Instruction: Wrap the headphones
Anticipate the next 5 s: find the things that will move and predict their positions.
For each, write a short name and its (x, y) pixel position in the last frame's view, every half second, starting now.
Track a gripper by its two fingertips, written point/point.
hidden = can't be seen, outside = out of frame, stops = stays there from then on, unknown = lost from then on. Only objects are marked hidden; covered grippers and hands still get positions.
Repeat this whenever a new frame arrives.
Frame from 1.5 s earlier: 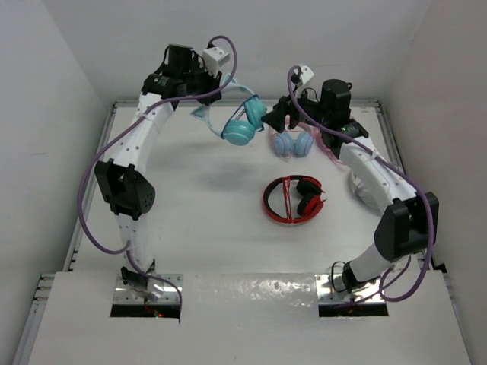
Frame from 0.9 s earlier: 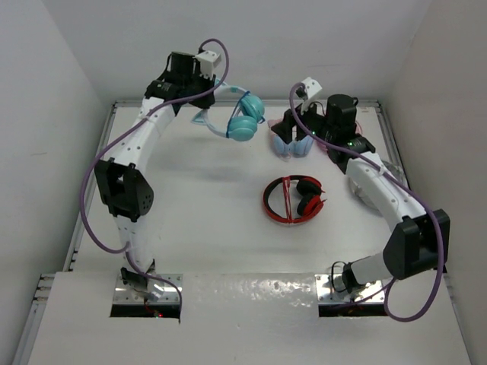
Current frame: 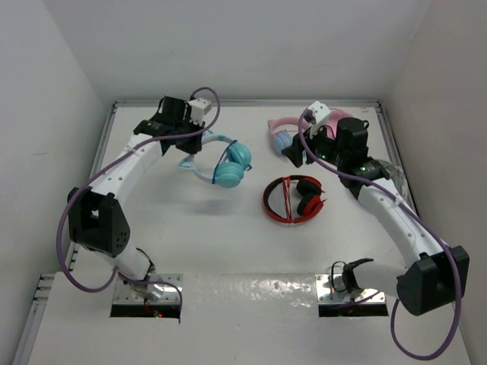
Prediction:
teal cat-ear headphones: (218, 160) (220, 170) (225, 167) (231, 158) (237, 150) (243, 142) (245, 137) stops
robot's left gripper: (199, 147)/(202, 148) (201, 163)/(203, 164) (209, 157)/(211, 158) (214, 149)/(216, 149) (219, 142)/(221, 142) (222, 137)/(225, 138) (224, 134)/(226, 134) (218, 133)/(229, 134) (203, 112)/(224, 115) (140, 150)/(167, 159) (133, 174)/(163, 180)
robot's right gripper: (282, 150)/(296, 139) (283, 158)/(297, 147) (285, 160)/(298, 149) (285, 160)/(299, 148) (286, 161)/(300, 150) (288, 159)/(302, 148) (289, 159)/(303, 148) (289, 159)/(304, 148) (293, 157)/(314, 144) (322, 169)/(349, 161) (349, 180)/(379, 183)

